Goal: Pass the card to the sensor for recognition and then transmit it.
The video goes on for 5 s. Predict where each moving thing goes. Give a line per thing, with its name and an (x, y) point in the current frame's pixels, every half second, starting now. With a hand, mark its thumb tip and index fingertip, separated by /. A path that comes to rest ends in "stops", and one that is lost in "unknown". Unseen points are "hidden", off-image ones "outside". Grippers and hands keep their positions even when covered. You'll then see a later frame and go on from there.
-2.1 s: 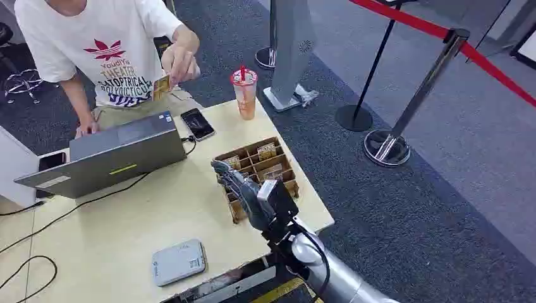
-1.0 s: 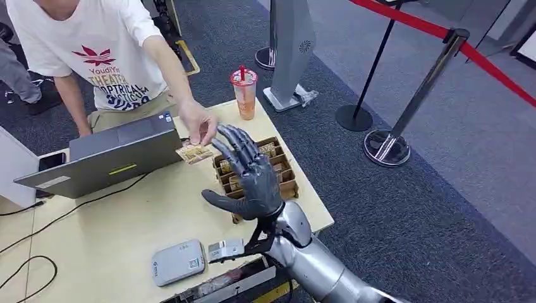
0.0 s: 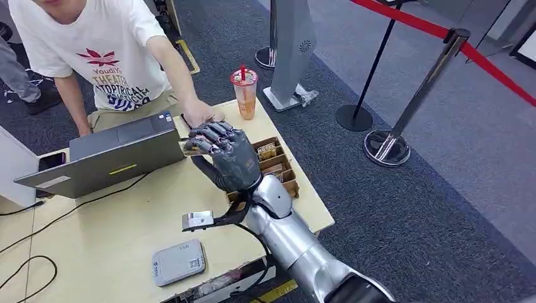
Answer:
gold hotel card: (193, 149) (193, 148) (186, 161) (174, 187) (162, 225) (163, 248) (168, 256) (179, 249) (181, 244) (188, 228) (191, 225)
robot hand: (192, 157)/(184, 149) (190, 152)/(185, 146) (185, 160)/(185, 144) (171, 184)/(174, 165) (159, 220)/(158, 203) (157, 245)/(157, 227) (162, 252)/(162, 237) (173, 244)/(174, 230) (177, 242)/(178, 227) (183, 224)/(185, 210) (186, 221)/(188, 207)
human hand on the right: (193, 135)/(204, 138) (198, 134)/(209, 136) (203, 114)/(211, 116) (204, 115)/(214, 121) (203, 116)/(214, 122) (203, 117)/(214, 121) (197, 117)/(214, 122) (193, 118)/(217, 122) (206, 105)/(218, 121) stops

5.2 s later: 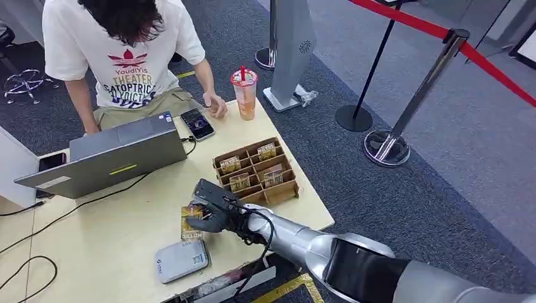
gold hotel card: (192, 223) (194, 229) (196, 235) (198, 241) (190, 198) (182, 156) (174, 113) (171, 82) (165, 86) (171, 112) (186, 125)
robot hand: (187, 220)/(189, 206) (189, 226)/(191, 211) (191, 232)/(194, 217) (193, 239)/(196, 223) (187, 194)/(190, 179) (180, 150)/(184, 134) (173, 106)/(178, 90) (171, 78)/(169, 62) (167, 86)/(162, 68) (174, 112)/(167, 94) (179, 131)/(172, 93)
human hand on the right: (208, 105)/(217, 116) (208, 106)/(217, 117) (208, 108)/(217, 117) (209, 110)/(217, 117) (204, 104)/(212, 110) (198, 97)/(208, 103) (193, 91)/(204, 95) (176, 69)/(184, 73) (163, 81)/(171, 85) (178, 115)/(186, 120) (192, 124)/(201, 127)

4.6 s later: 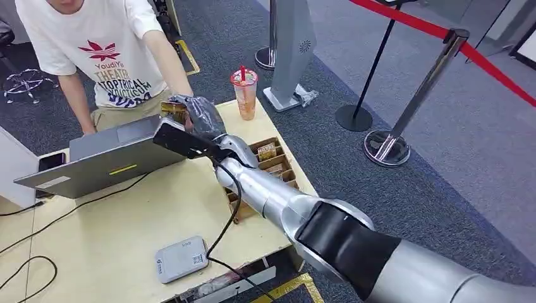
gold hotel card: (173, 117) (189, 127) hidden (224, 124) stops
robot hand: (176, 117)/(168, 100) (180, 135)/(173, 91) (197, 157)/(193, 106) (219, 179)/(219, 125) (242, 185)/(238, 150) (255, 186)/(250, 162) (262, 185)/(257, 168) (269, 184)/(265, 172) (276, 185)/(269, 174) (277, 181)/(270, 165) (277, 177)/(270, 155)
human hand on the right: (182, 121)/(190, 126) (195, 125)/(204, 127) (207, 118)/(216, 123) (217, 118)/(224, 120) (221, 121)/(227, 120) stops

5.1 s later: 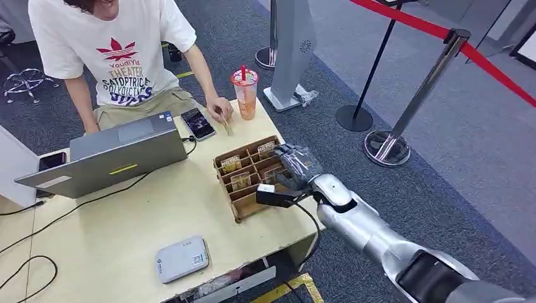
robot hand: (277, 177)/(271, 153) (277, 172)/(273, 153) (271, 164)/(265, 146) (270, 165)/(265, 149) (270, 162)/(264, 146) (268, 156)/(260, 139) (265, 152)/(255, 133) (267, 155)/(260, 136) (277, 163)/(273, 146) (278, 172)/(273, 151) (272, 179)/(264, 157)

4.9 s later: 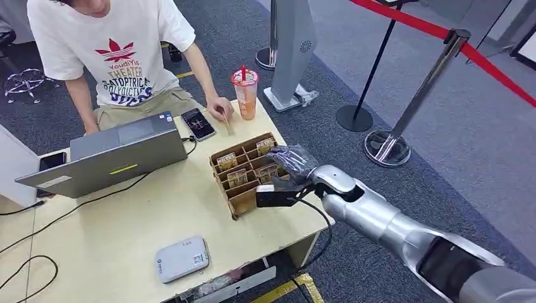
pale gold hotel card: (267, 173) (267, 173) (267, 173) (267, 173) (267, 173) (268, 174) (270, 175) (271, 176) (271, 161) (257, 143) (222, 121)
robot hand: (273, 178)/(265, 157) (270, 179)/(260, 160) (269, 179)/(259, 160) (270, 178)/(260, 158) (271, 176)/(261, 157) (273, 175)/(264, 159) (275, 175)/(268, 161) (277, 174)/(271, 164) (276, 159)/(271, 148) (261, 141)/(256, 130) (225, 120)/(220, 109)
human hand on the right: (223, 121)/(229, 119) (223, 121)/(229, 119) (223, 121)/(228, 119) (222, 121)/(228, 118) (222, 121)/(228, 118) (222, 121)/(228, 118) (222, 121)/(228, 118) (222, 121)/(228, 118) (222, 120)/(230, 119) (216, 115)/(224, 115) (200, 102)/(208, 104)

